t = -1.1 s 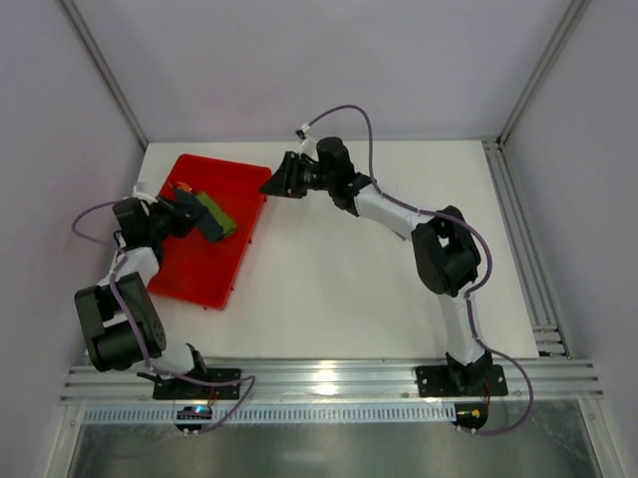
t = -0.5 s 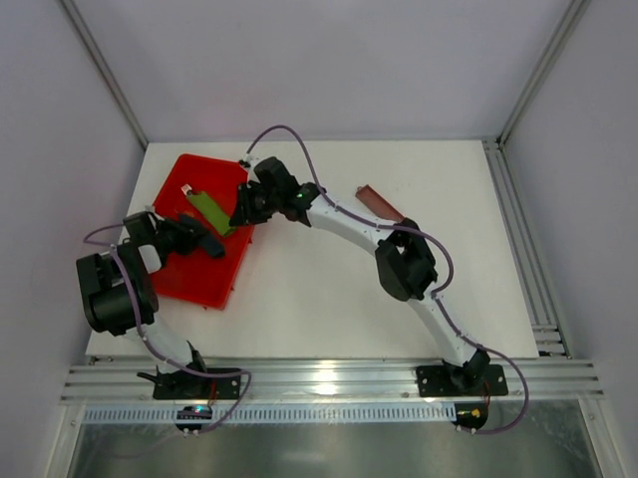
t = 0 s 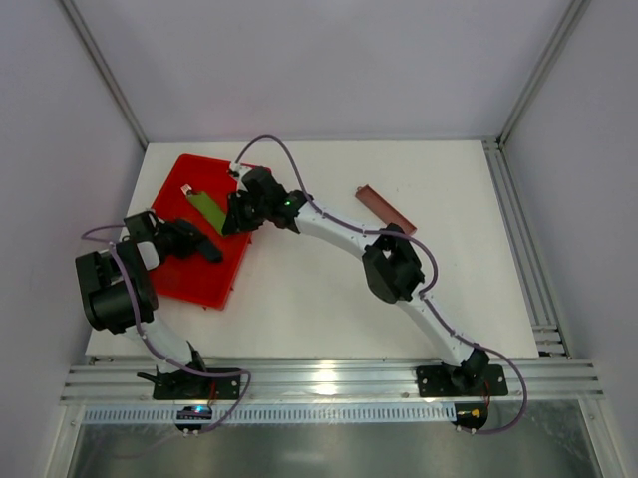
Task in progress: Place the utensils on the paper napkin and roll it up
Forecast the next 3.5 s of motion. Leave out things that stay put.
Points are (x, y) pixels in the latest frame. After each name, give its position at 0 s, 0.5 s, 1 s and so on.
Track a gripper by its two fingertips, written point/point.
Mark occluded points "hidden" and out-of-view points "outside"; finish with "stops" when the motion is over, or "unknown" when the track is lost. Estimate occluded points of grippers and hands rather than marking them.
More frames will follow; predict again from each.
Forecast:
robot's left gripper: (205, 239)/(206, 237) (203, 241)/(206, 234) (200, 243)/(206, 232) (194, 249)/(203, 233) (188, 257)/(198, 237) (195, 242)/(201, 232) (213, 261)/(215, 258) (208, 218)/(232, 196)
robot's right gripper: (223, 234)/(228, 233) (214, 251)/(218, 249) (213, 250)/(217, 248) (214, 249)/(218, 248) (221, 248)/(225, 247) (233, 251)/(237, 249) (265, 230)/(269, 229) (280, 224)/(298, 220)

